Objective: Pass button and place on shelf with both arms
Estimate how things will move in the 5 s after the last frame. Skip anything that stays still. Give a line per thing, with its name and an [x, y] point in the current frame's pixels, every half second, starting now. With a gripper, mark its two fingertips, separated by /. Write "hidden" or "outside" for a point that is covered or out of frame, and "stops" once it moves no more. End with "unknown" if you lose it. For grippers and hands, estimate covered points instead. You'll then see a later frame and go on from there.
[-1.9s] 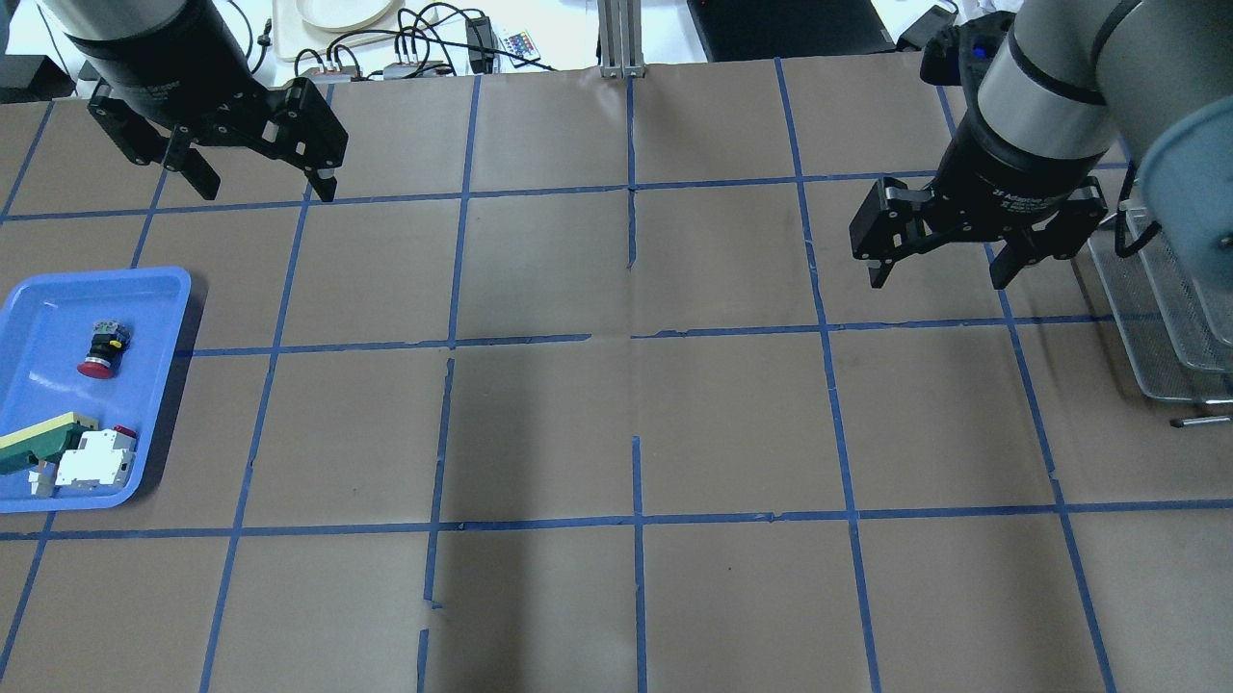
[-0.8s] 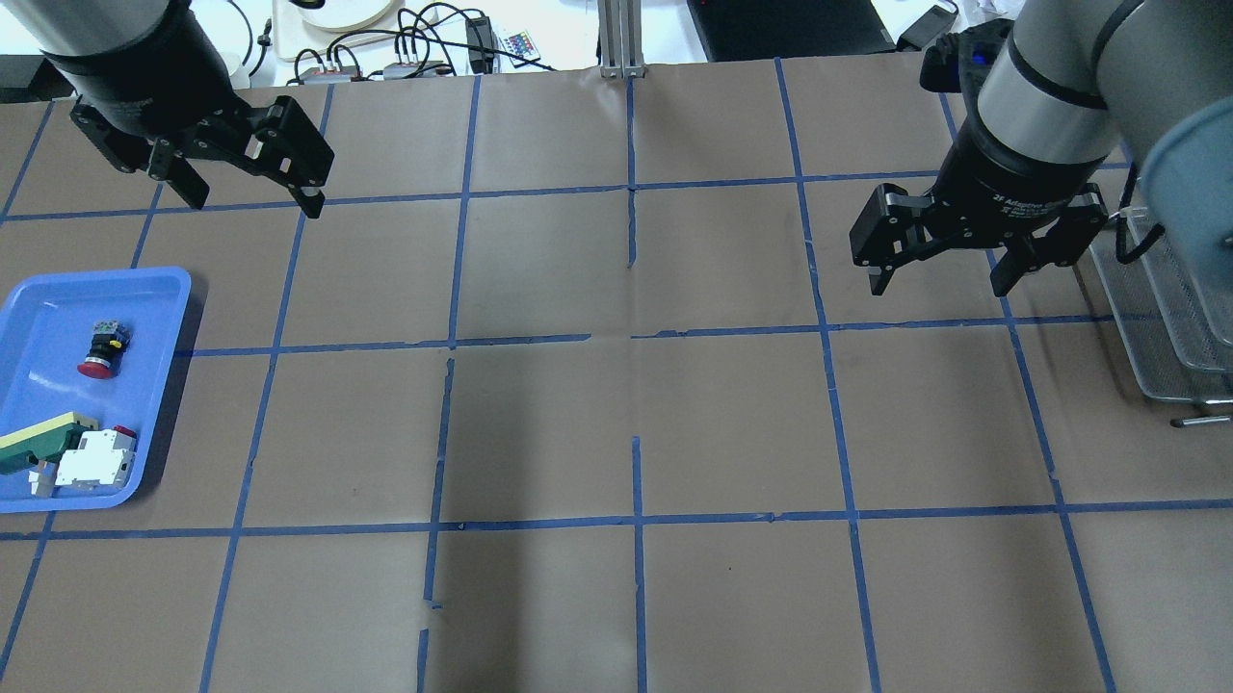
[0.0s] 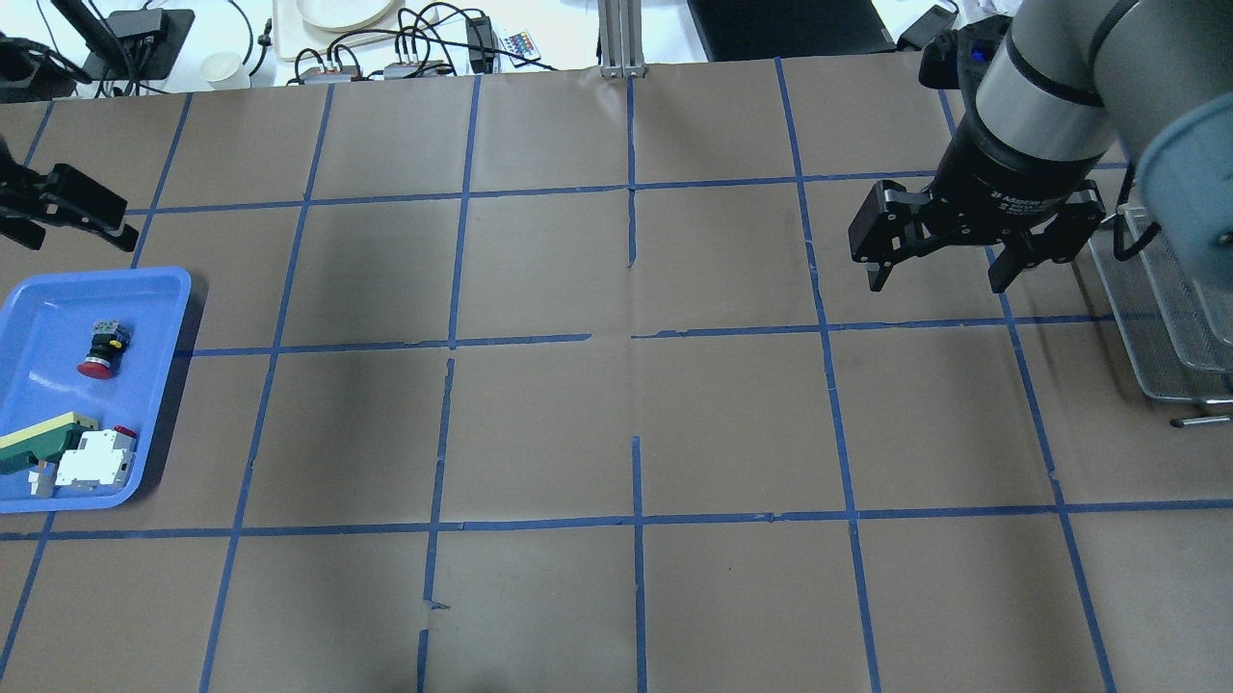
red push button: [104, 348] [104, 348] [104, 348] [104, 348] [104, 348] [104, 348] [104, 348] [104, 348] [99, 345] [103, 334] [161, 303]
robot's left gripper: [44, 238]/[131, 239] [7, 292]/[67, 300] [41, 313]/[92, 330] [65, 328]/[118, 349] [73, 339]/[124, 356] [70, 353]/[123, 361] [72, 358]/[123, 361] [79, 359]/[119, 362] [86, 359]/[107, 361] [82, 349]/[103, 351] [145, 313]/[165, 319]
robot's right gripper: [880, 282]/[992, 285] [882, 284]/[994, 286] [882, 283]/[994, 285] [883, 282]/[996, 285] [883, 278]/[994, 280] [878, 256]/[989, 259] [876, 241]/[987, 245] [876, 241]/[987, 245] [873, 245]/[983, 249] [867, 264]/[974, 269] [808, 234]/[904, 276]

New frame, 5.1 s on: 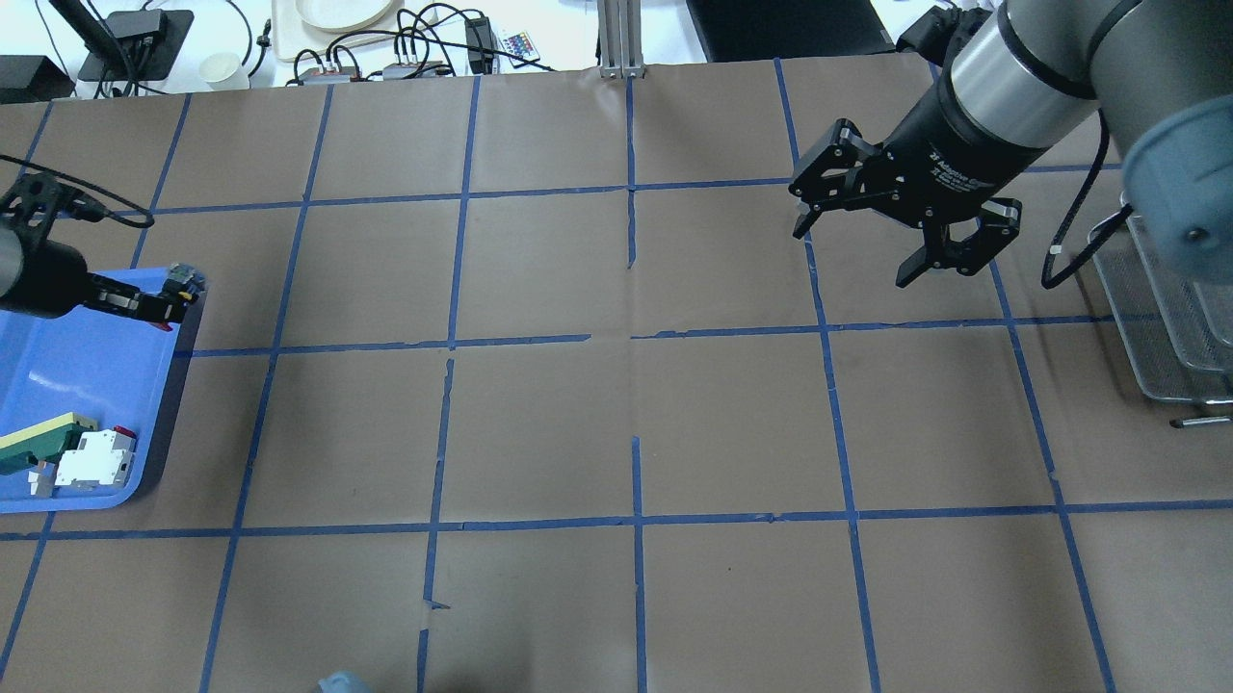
red push button: [175, 296] [325, 270] [449, 258] [550, 255] [643, 253] [694, 258] [694, 260] [694, 260] [693, 258] stops
robot's left gripper: [159, 308]/[179, 314] [304, 275]/[322, 289] [444, 261]/[459, 283] [532, 245]/[547, 270] [620, 250]/[633, 279] [669, 256]/[679, 289] stops
robot's right gripper: [803, 230]/[896, 277] [779, 190]/[843, 276] [775, 155]/[809, 258] [759, 150]/[780, 247] [720, 180]/[742, 273] [721, 177]/[741, 268] [731, 186]/[753, 277] [711, 191]/[736, 284] [702, 199]/[726, 289] [699, 213]/[715, 271] [699, 225]/[710, 267]

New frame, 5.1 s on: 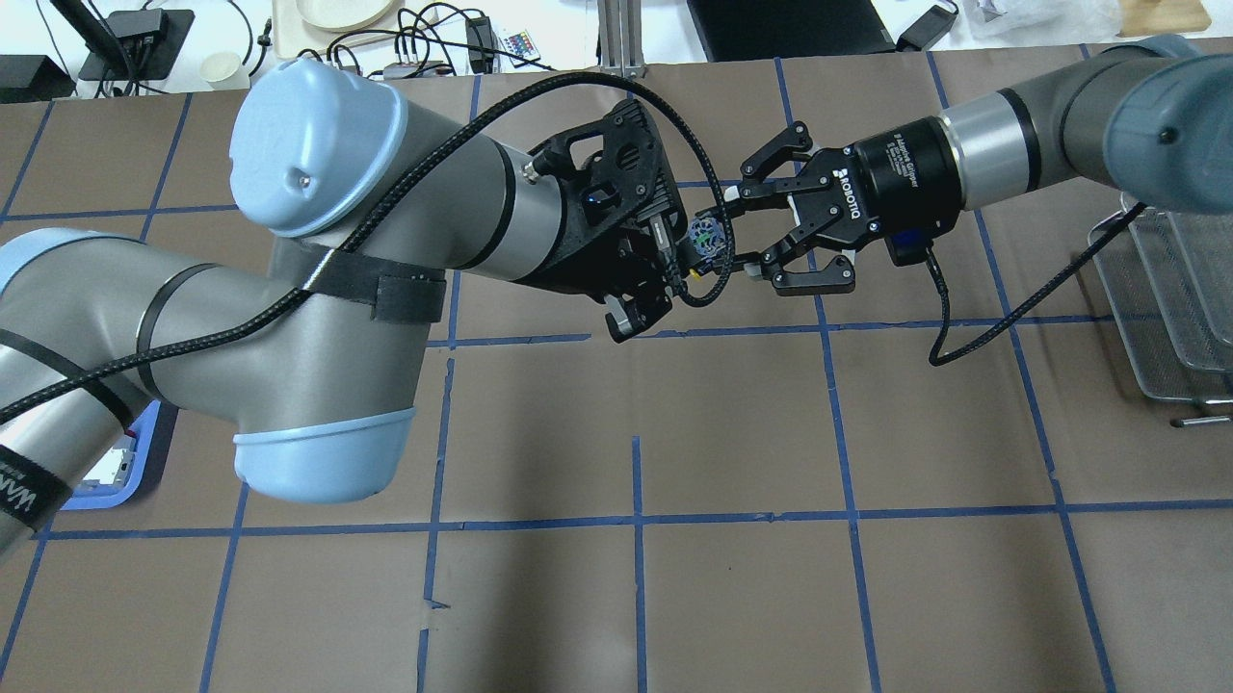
red push button: [690, 248] [690, 248] [685, 250] [764, 242] [919, 237] [1107, 232] [1224, 216] hidden hidden hidden [1231, 235]
robot's left gripper: [670, 257]/[681, 290] [670, 254]/[683, 292] [638, 223]/[673, 313] [476, 163]/[529, 228] [335, 169]/[403, 204] [274, 173]/[353, 189] [230, 198]/[326, 213] [246, 233]/[344, 240] [216, 216]/[315, 208] [203, 219]/[304, 204] [240, 218]/[340, 208]
robot's right gripper: [699, 225]/[710, 267] [699, 222]/[710, 265] [702, 222]/[713, 263] [774, 210]/[788, 249] [924, 202]/[949, 238] [1119, 205]/[1161, 226] outside outside outside outside outside

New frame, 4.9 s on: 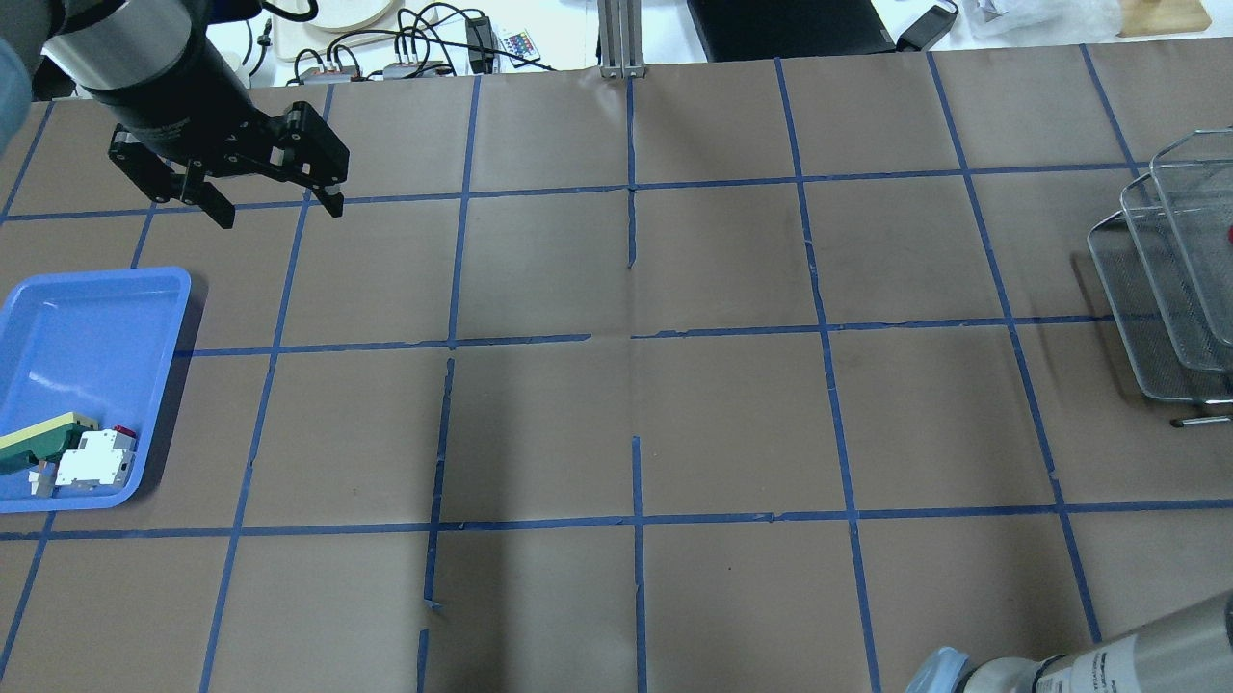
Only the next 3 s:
robot's right gripper: outside outside [1105, 173]/[1225, 181] [947, 228]/[1063, 231] [883, 311]/[998, 320] [860, 331]/[976, 336] [874, 319]/[990, 326]

